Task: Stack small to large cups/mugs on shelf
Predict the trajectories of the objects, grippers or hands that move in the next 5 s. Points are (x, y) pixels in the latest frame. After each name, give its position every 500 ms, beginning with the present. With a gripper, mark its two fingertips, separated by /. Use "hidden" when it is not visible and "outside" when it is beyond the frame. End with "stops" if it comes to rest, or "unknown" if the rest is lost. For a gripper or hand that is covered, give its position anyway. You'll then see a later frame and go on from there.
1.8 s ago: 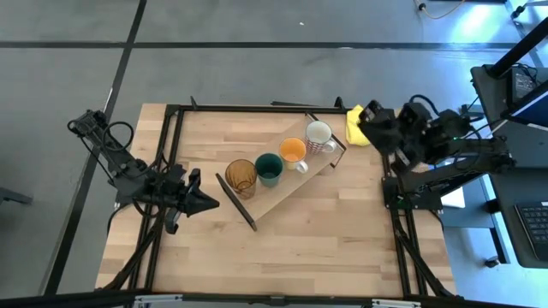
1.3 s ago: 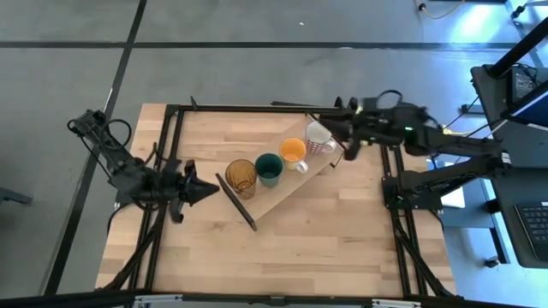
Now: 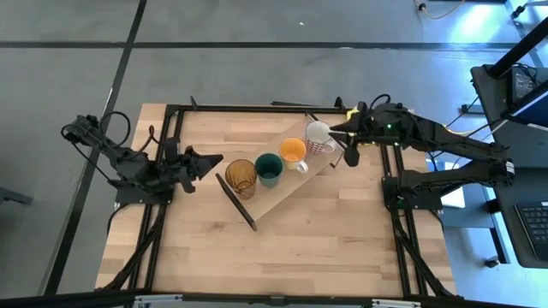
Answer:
yellow mug with white handle: (294, 154) (294, 154) (294, 154) (294, 154) (294, 154) (294, 154) (294, 154) (294, 154) (295, 154) (297, 152) (306, 152)
robot's left gripper: (223, 156)/(223, 156) (224, 157)/(224, 157) (227, 162)/(227, 162) (230, 177)/(230, 177) (222, 177)/(222, 177) (215, 171)/(215, 171) stops
robot's right gripper: (328, 134)/(329, 129) (363, 118)/(365, 113) (354, 135)/(355, 131) (329, 138)/(330, 133) (312, 157)/(312, 152) (304, 170)/(302, 165) (299, 173)/(296, 162) (297, 168)/(296, 162) (298, 169)/(297, 164) (297, 163)/(296, 161) (301, 165)/(301, 164)

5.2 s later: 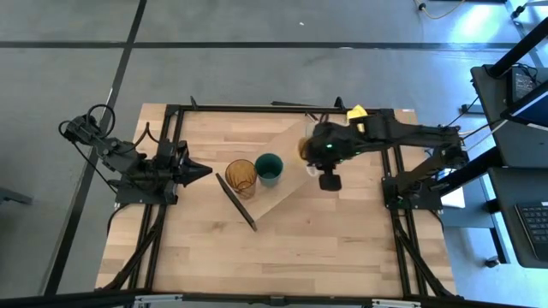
yellow mug with white handle: (312, 153) (339, 184) hidden hidden hidden hidden hidden hidden (342, 211) stops
robot's right gripper: (308, 166)/(308, 165) (336, 195)/(336, 194) (328, 216)/(328, 214) (326, 216)/(327, 215) (330, 217)/(331, 215) (330, 217)/(330, 216) (337, 215)/(338, 213) (338, 223)/(340, 215) (330, 195)/(333, 186) (327, 153)/(328, 144) (314, 152)/(313, 141)

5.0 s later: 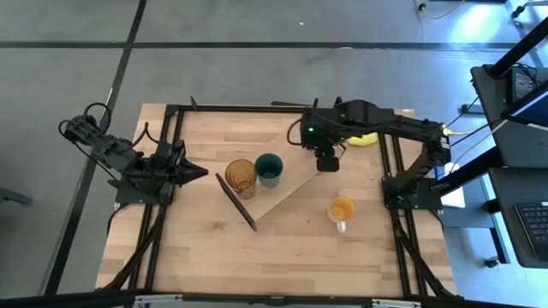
robot's right gripper: (314, 152)/(313, 141) (312, 146)/(312, 139) (309, 144)/(309, 143) (301, 155)/(301, 154) (297, 156)/(297, 155) (295, 162)/(295, 161) (293, 163)/(293, 162) (295, 164)/(295, 162) (293, 165)/(294, 161) (289, 161)/(290, 157) (284, 162)/(285, 158)

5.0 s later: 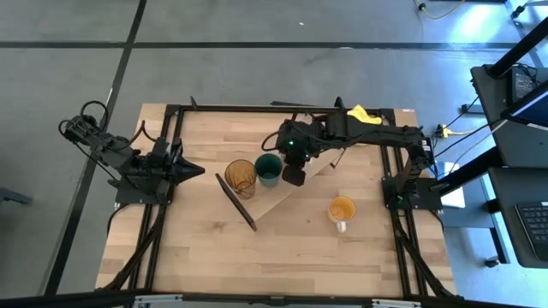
robot's right gripper: (284, 162)/(285, 158) (293, 141)/(295, 137) (302, 125)/(302, 125) (303, 137)/(303, 136) (305, 144)/(305, 144) (312, 132)/(312, 132) (325, 143)/(328, 139) (360, 188)/(365, 183) (354, 201)/(359, 195) (352, 207)/(359, 204) (349, 211)/(355, 209)

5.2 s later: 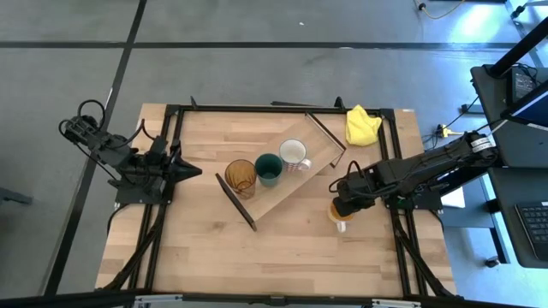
yellow mug with white handle: (342, 211) (343, 214) (343, 206) (339, 159) (328, 137) (313, 131) (312, 132) (319, 137) (328, 143) (324, 143) (321, 143)
robot's right gripper: (350, 212)/(355, 210) (353, 210)/(354, 210) (356, 205)/(356, 205) (357, 152)/(358, 152) (332, 123)/(333, 122) (319, 120)/(319, 120) (321, 118)/(321, 118) (324, 121)/(325, 120) (337, 132)/(337, 132) (332, 133)/(332, 132) (328, 128)/(328, 128)

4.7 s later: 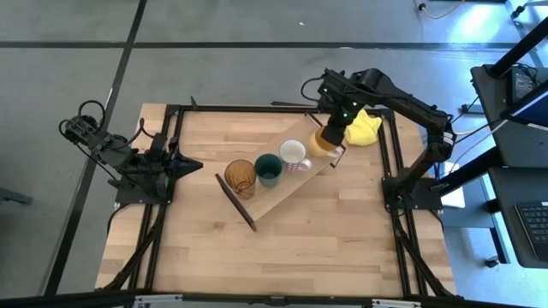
robot's left gripper: (204, 166)/(204, 166) (204, 166)/(204, 166) (204, 166)/(204, 166) (204, 166)/(204, 166) (204, 166)/(204, 166) (205, 162)/(205, 162) (205, 157)/(205, 158) (195, 173)/(195, 173) (162, 169)/(162, 169) (165, 182)/(165, 182) (178, 172)/(178, 172)
robot's right gripper: (330, 132)/(330, 131) (327, 130)/(327, 130) (324, 131)/(325, 129) (322, 131)/(323, 128) (318, 128)/(319, 125) (320, 90)/(322, 86) (352, 111)/(352, 106) (335, 174)/(332, 169) (371, 154)/(369, 148) (366, 162)/(362, 157) (373, 159)/(370, 154)

